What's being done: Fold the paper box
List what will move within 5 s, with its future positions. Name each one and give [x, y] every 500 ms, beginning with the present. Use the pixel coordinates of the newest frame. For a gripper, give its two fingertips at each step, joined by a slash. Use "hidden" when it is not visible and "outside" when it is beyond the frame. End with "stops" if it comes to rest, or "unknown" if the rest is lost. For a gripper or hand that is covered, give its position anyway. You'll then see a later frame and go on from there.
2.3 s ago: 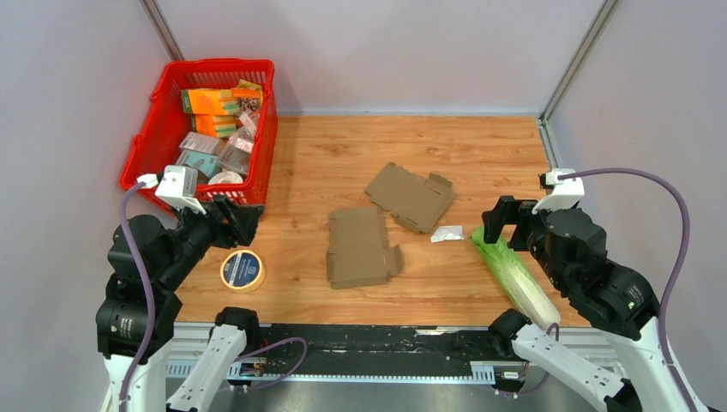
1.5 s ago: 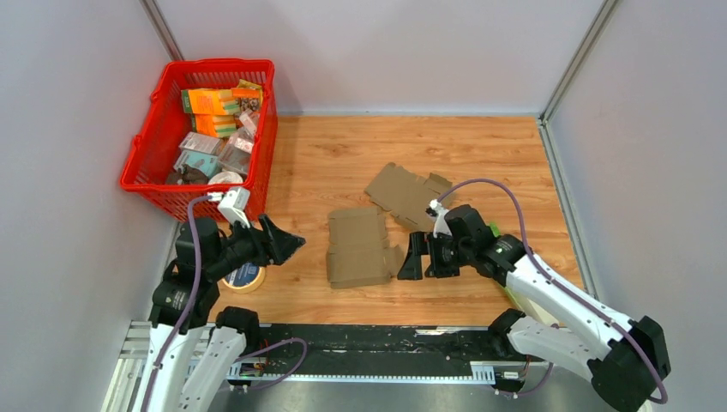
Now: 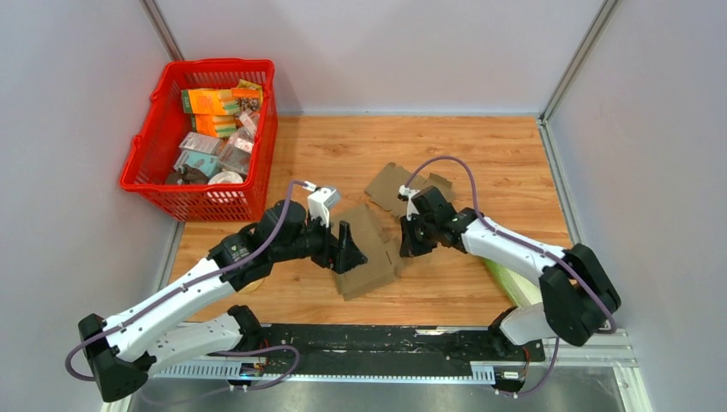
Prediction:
brown cardboard box blank: [363, 252] [359, 256] [354, 261] [342, 268] [336, 269] [340, 265] [347, 267] [357, 264] [365, 266] stops
robot's left gripper: [345, 247]/[366, 257] [375, 224]/[385, 242] [386, 236]/[389, 251] [390, 251]/[390, 251] [366, 228]/[366, 228] [356, 214]/[356, 214] [356, 215]/[356, 215] [315, 207]/[324, 213] [369, 223]/[369, 223] [383, 234]/[383, 234] [332, 233]/[332, 233]
robot's right gripper: [402, 253]/[402, 253] [401, 247]/[401, 246] [400, 259]/[400, 259] [396, 256]/[397, 253] [401, 268]/[418, 245] [385, 263]/[394, 242] [383, 247]/[384, 242] [385, 239]/[385, 239] stops

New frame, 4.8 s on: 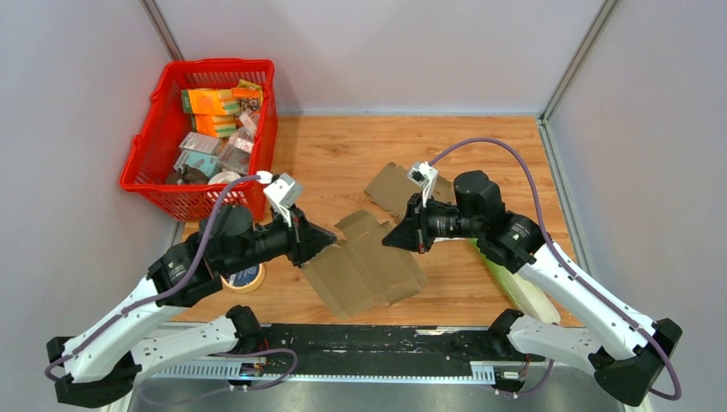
brown cardboard box blank: [363, 266] [363, 263] [366, 269] [368, 277] [369, 287] [371, 293] [373, 292] [370, 285] [366, 273] stops
robot's left gripper: [338, 235]/[338, 236] [336, 236]/[336, 236] [347, 245]/[347, 245] [344, 246]/[347, 249] [343, 223]/[348, 230] [347, 241]/[351, 255] [350, 245]/[357, 258] [347, 249]/[347, 249] [345, 254]/[345, 254] [346, 247]/[346, 247] [346, 246]/[346, 246]
robot's right gripper: [383, 240]/[383, 240] [382, 240]/[382, 240] [379, 243]/[379, 243] [381, 247]/[381, 247] [383, 263]/[383, 263] [380, 260]/[380, 260] [381, 260]/[381, 260] [380, 262]/[385, 245] [394, 216]/[427, 227] [393, 237]/[411, 258] [391, 239]/[396, 249]

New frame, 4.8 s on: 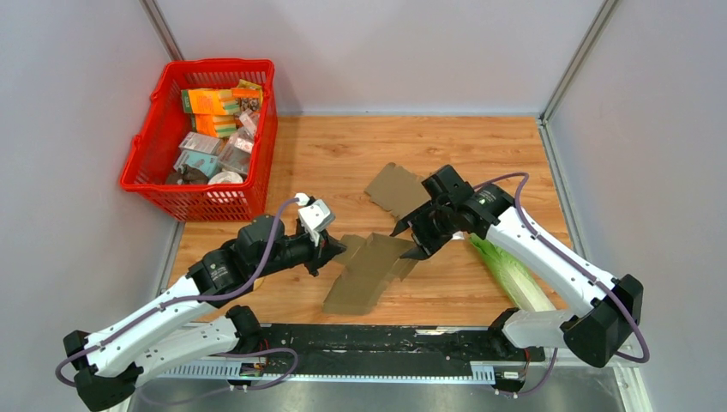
brown cardboard box blank: [369, 272] [370, 270] [369, 272] [373, 271] [387, 270] [398, 272] [400, 269] [386, 253] stops
robot's left gripper: [346, 246]/[346, 246] [347, 246]/[347, 246] [348, 249]/[348, 249] [349, 248]/[349, 248] [334, 257]/[344, 264] [323, 257]/[328, 259] [326, 258]/[330, 259] [321, 257]/[325, 259] [329, 263]/[333, 265] [338, 265]/[346, 269] [350, 265]/[359, 271]
robot's right gripper: [391, 238]/[401, 254] [392, 234]/[399, 247] [394, 233]/[400, 245] [394, 239]/[395, 240] [400, 233]/[400, 233] [383, 235]/[383, 235] [385, 241]/[385, 241] [373, 227]/[373, 227] stops

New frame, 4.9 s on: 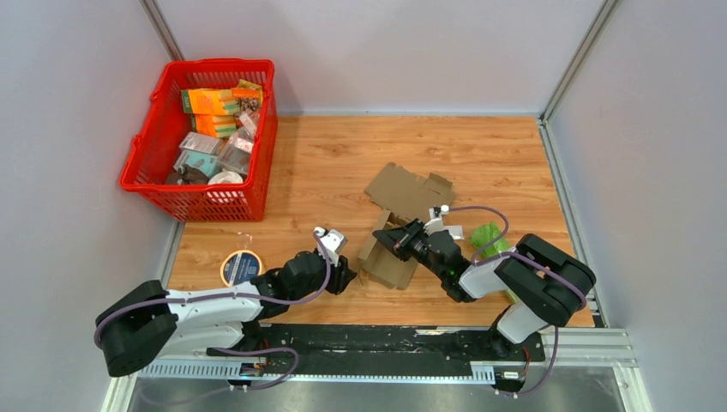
brown cardboard box blank: [387, 254] [388, 255] [389, 256] [389, 257] [388, 258] [385, 262] [384, 264] [386, 265] [387, 266] [392, 272] [390, 272]
robot's left gripper: [348, 267]/[356, 272] [353, 262]/[362, 268] [356, 259]/[367, 267] [356, 258]/[367, 266] [355, 256]/[365, 262] [345, 252]/[358, 260] [341, 242]/[354, 249] [357, 248]/[368, 259] [362, 248]/[368, 254] [364, 246]/[364, 246] [365, 246]/[365, 246]
robot's right gripper: [375, 231]/[375, 231] [377, 233]/[377, 233] [377, 234]/[377, 234] [376, 235]/[376, 235] [377, 236]/[377, 236] [373, 238]/[373, 238] [372, 240]/[372, 240] [373, 241]/[374, 243] [373, 243]/[374, 245] [385, 247]/[406, 262] [379, 276]/[379, 276]

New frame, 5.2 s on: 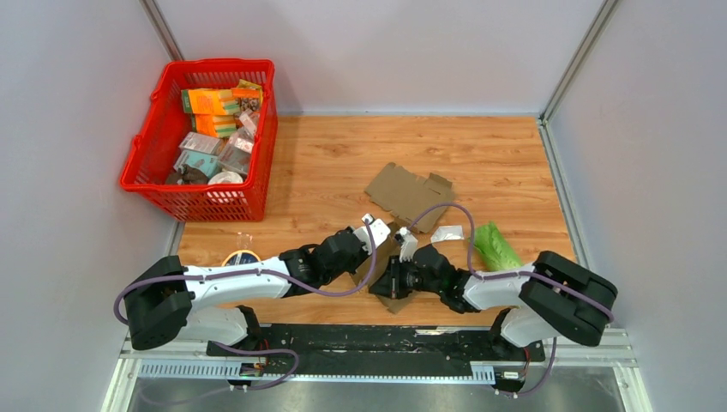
robot's left gripper: [363, 244]/[363, 244] [364, 243]/[364, 243] [365, 242]/[365, 242] [366, 244]/[366, 244] [362, 245]/[362, 245] [361, 247]/[361, 247] [360, 246]/[360, 246] [360, 247]/[360, 247] [360, 247]/[360, 247] [360, 248]/[360, 248] [345, 235]/[352, 242]
robot's right gripper: [369, 289]/[369, 289] [365, 296]/[365, 296] [373, 288]/[373, 288] [359, 290]/[359, 290] [361, 292]/[361, 292] [362, 291]/[363, 291] [387, 246]/[406, 260] [378, 235]/[388, 249] [375, 235]/[383, 247] [374, 238]/[376, 241] [376, 242]/[376, 242]

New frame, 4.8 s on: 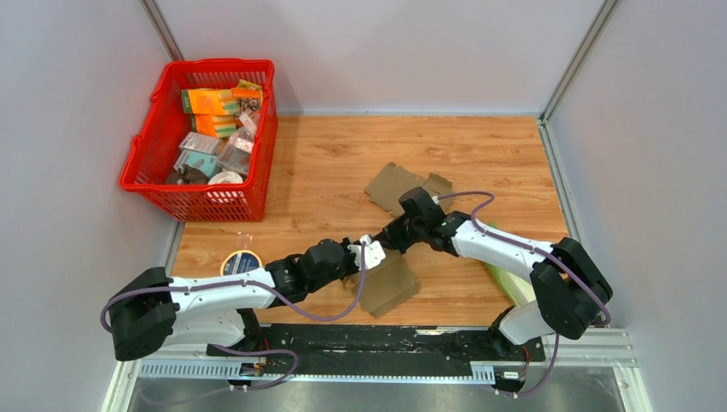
robot's left gripper: [360, 248]/[360, 248] [323, 239]/[331, 244] [326, 261]/[335, 267] [339, 258]/[348, 264] [344, 256]/[351, 260] [337, 258]/[344, 262] [338, 260]/[345, 265] [344, 251]/[349, 253] [342, 246]/[344, 246] stops

